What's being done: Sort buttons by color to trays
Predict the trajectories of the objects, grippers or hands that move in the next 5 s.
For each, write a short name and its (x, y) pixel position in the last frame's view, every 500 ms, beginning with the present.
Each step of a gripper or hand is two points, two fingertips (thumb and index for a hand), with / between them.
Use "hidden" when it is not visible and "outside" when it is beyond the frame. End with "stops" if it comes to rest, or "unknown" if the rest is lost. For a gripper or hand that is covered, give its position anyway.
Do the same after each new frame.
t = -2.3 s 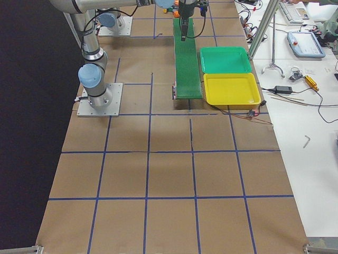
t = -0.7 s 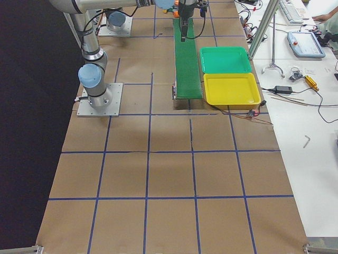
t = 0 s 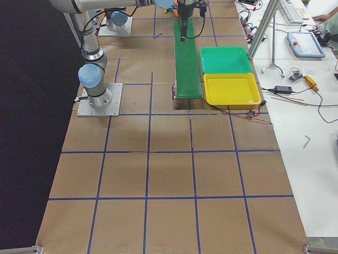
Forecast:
robot's left gripper: (177, 4)/(181, 9) (175, 11)/(179, 16) (175, 13)/(177, 17) (175, 14)/(177, 17) (176, 13)/(178, 16) (181, 8)/(182, 11) (187, 11)/(184, 14) (191, 17)/(185, 19) (190, 22)/(184, 22) (189, 24)/(182, 23) (193, 19)/(182, 19)
robot's right gripper: (183, 31)/(183, 41) (182, 29)/(182, 39) (176, 25)/(184, 35) (171, 24)/(185, 29) (173, 28)/(188, 30) (174, 33)/(188, 35) (180, 40)/(195, 40) (181, 44)/(195, 44) stops

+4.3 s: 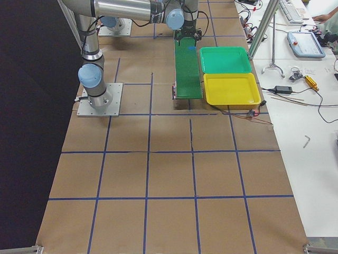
orange cylinder: hidden hidden hidden hidden hidden (184, 45) (185, 50) (185, 55) (185, 60) (186, 65) (186, 70)
robot's left gripper: (189, 23)/(182, 23) (192, 22)/(181, 22) (192, 10)/(182, 13) (187, 1)/(180, 5) outside/(180, 2) (182, 1)/(178, 4) (179, 6)/(177, 8) (184, 2)/(181, 4) (192, 6)/(188, 8) (192, 22)/(187, 23) (186, 30)/(181, 30)

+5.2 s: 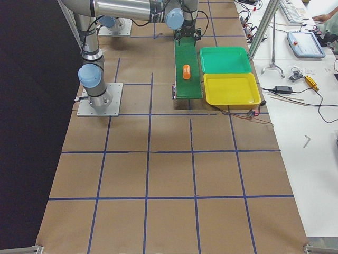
orange cylinder: (186, 72) (187, 78) (187, 84) (188, 90) (187, 105) (185, 118) (182, 118) (179, 117) stops
orange cylinder: hidden hidden (184, 39) (184, 43) (185, 46) (185, 50) (185, 56) (186, 61) (186, 65) (186, 69) (187, 74)
robot's left gripper: (186, 31)/(180, 31) (189, 23)/(178, 24) (188, 9)/(179, 11) (184, 1)/(177, 4) (185, 3)/(180, 6) (184, 7)/(179, 11) (182, 10)/(180, 11) (185, 7)/(182, 9) (190, 11)/(186, 12) (186, 21)/(182, 22) (186, 25)/(181, 26)

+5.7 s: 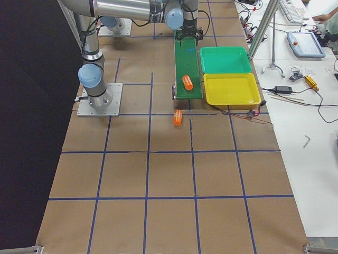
orange cylinder: (187, 83) (190, 99) (193, 116) (196, 117) stops
yellow push button: hidden hidden (186, 41) (186, 45) (187, 49) (187, 53) (190, 57) (194, 60) (205, 70) (218, 83) (228, 92)
robot's left gripper: (191, 10)/(181, 13) (186, 6)/(176, 7) (179, 8)/(170, 8) (178, 12)/(169, 11) (177, 12)/(172, 12) (183, 8)/(178, 8) (186, 15)/(181, 15) (186, 22)/(181, 22) (189, 15)/(180, 16) (184, 3)/(175, 4) (179, 1)/(170, 1)
robot's right gripper: (179, 44)/(193, 45) (176, 42)/(191, 44) (178, 38)/(192, 38) (182, 40)/(195, 39) (182, 46)/(194, 45) (181, 55)/(193, 54) (185, 61)/(191, 61) (192, 63)/(197, 63) (208, 73)/(213, 73) (224, 83)/(229, 83) (220, 80)/(234, 79)

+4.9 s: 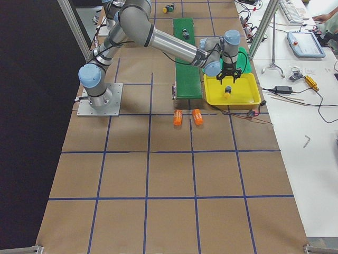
green push button: (185, 33) (186, 37) (186, 41) (186, 47) (187, 51) (187, 55) (193, 57) (200, 58) (207, 58) (213, 58) (213, 60)
robot's left gripper: (180, 1)/(171, 1) (176, 3)/(169, 1) (175, 5)/(168, 2) (176, 8)/(169, 6) (175, 6)/(171, 5) (178, 3)/(174, 3) (183, 9)/(180, 8) (185, 19)/(181, 19) (188, 16)/(178, 16) (184, 9)/(173, 8) (174, 6)/(164, 3)
robot's right gripper: (222, 83)/(233, 82) (212, 67)/(227, 67) (195, 51)/(209, 51) (181, 44)/(194, 45) (182, 45)/(194, 43) (183, 56)/(195, 53) (186, 66)/(194, 65) (189, 67)/(195, 66) (201, 64)/(207, 63) (212, 64)/(218, 63) (209, 56)/(219, 56)

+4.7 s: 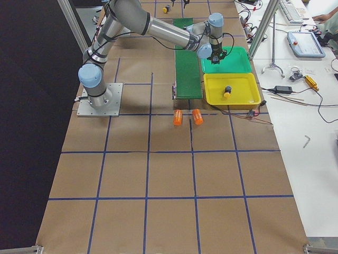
green push button: hidden hidden hidden hidden (187, 50) (187, 54) (188, 59) (191, 61) (194, 62) (213, 60) (226, 58)
person's hand: (315, 21)/(312, 17) (315, 21)/(312, 17) (315, 21)/(312, 17) (315, 21)/(312, 17) (315, 21)/(312, 17) (315, 21)/(312, 17) (315, 21)/(312, 17) (315, 21)/(312, 17) (315, 21)/(312, 18) (319, 20)/(314, 19) (322, 20)/(315, 21)
robot's left gripper: (180, 8)/(170, 6) (172, 6)/(162, 2) (170, 9)/(161, 5) (169, 10)/(164, 8) (171, 4)/(168, 3) (181, 5)/(177, 5) (184, 17)/(180, 17) (185, 20)/(180, 20) (190, 9)/(180, 11) outside/(176, 1) outside
robot's right gripper: (211, 61)/(217, 61) (208, 53)/(221, 53) (198, 44)/(212, 44) (186, 44)/(199, 44) (179, 44)/(192, 44) (178, 50)/(191, 50) (180, 55)/(193, 55) (186, 64)/(192, 64) (193, 62)/(197, 61) (213, 56)/(218, 56) (222, 56)/(228, 55)

